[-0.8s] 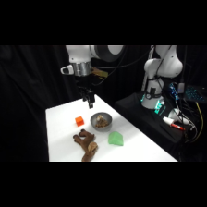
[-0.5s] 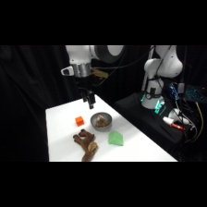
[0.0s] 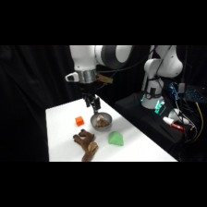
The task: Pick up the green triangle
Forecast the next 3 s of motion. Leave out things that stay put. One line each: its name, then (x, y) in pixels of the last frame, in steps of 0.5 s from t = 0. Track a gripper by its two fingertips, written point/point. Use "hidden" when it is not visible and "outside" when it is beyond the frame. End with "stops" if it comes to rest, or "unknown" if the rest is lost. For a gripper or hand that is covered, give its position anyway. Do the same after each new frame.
green triangular block: (116, 139) (116, 139) (116, 139) (116, 139) (114, 138) (112, 137) (111, 137)
black robot gripper: (96, 114)/(88, 107) (107, 124)/(98, 116) (115, 131)/(105, 123) (118, 138)/(109, 130) (118, 139)/(109, 132) (116, 138)/(110, 133) (114, 138)/(110, 134)

